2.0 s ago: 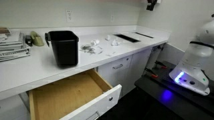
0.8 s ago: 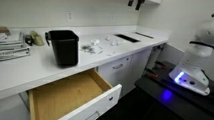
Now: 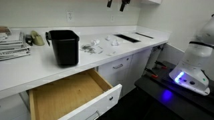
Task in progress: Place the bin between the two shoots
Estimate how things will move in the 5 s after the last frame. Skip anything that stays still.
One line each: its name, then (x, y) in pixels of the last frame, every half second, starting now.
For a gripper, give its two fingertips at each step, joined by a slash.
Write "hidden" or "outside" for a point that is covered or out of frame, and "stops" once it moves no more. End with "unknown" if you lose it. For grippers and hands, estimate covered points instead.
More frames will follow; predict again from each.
small black trash bin: (64, 48) (64, 48) (64, 48) (64, 48) (64, 48) (64, 48) (64, 48) (65, 46) (67, 37) (82, 26) (98, 25)
gripper: (120, 11)/(109, 7) (110, 16)/(98, 13) (95, 25)/(81, 22) (86, 30)/(70, 28) (84, 34)/(68, 33) (81, 38)/(69, 39) (79, 41)/(75, 41) (77, 40)/(76, 40) (77, 29)/(76, 29) (94, 20)/(93, 20) (113, 20)/(112, 19)

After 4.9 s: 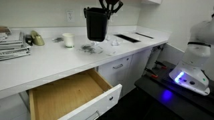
small black trash bin: (97, 24) (100, 26) (104, 25) (119, 21) (129, 22) (137, 23) (141, 24) (143, 27) (145, 29) (146, 30) (146, 32)
gripper: (108, 19)/(107, 19) (112, 21)/(111, 21) (114, 21)/(113, 21) (125, 17)/(124, 17) (141, 18)/(140, 18) (144, 20)/(144, 19) (142, 21)/(142, 20) (145, 22)/(145, 22) (144, 26)/(144, 26) (144, 28)/(144, 27) (144, 29)/(144, 29)

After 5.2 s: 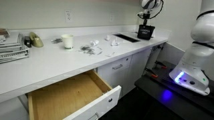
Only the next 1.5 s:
gripper: (144, 29)/(144, 29) (144, 29)/(145, 27) (146, 23)/(147, 21) (151, 16)/(152, 13)

